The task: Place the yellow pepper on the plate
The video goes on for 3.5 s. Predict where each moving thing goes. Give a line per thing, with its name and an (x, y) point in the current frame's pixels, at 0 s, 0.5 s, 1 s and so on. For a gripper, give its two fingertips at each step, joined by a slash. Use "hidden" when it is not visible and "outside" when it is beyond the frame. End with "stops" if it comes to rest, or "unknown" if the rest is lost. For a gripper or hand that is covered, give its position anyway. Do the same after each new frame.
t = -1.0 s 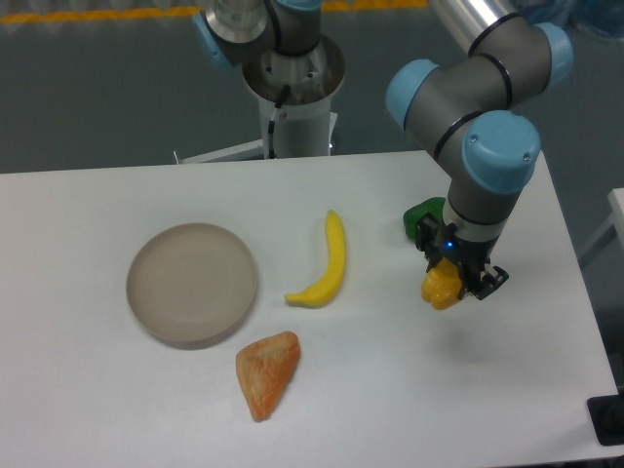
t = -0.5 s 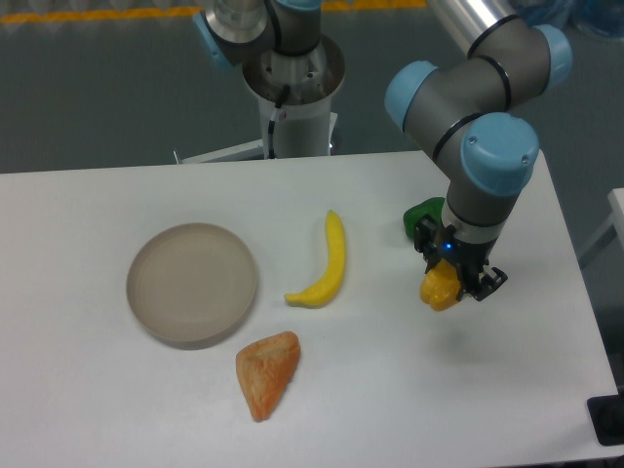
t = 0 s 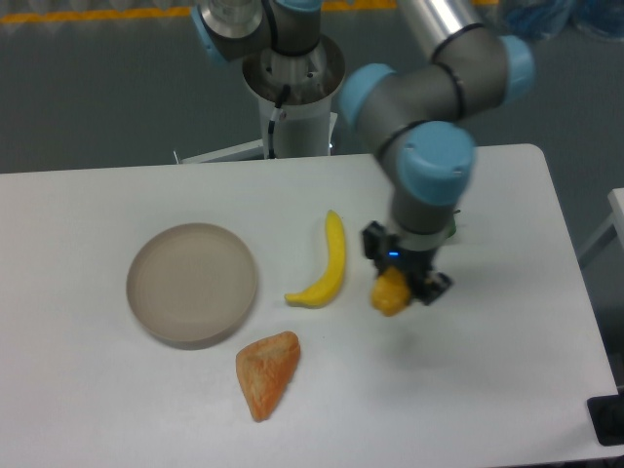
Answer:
yellow pepper: (392, 290) (288, 262) (251, 267) (214, 272) (193, 275) stops
gripper: (398, 296)/(389, 289) (291, 260)/(284, 252) (225, 273)/(219, 265) (188, 273)/(182, 264) (194, 297)/(166, 256) (325, 301)/(285, 264) (437, 302)/(392, 266) (446, 316)/(403, 278)

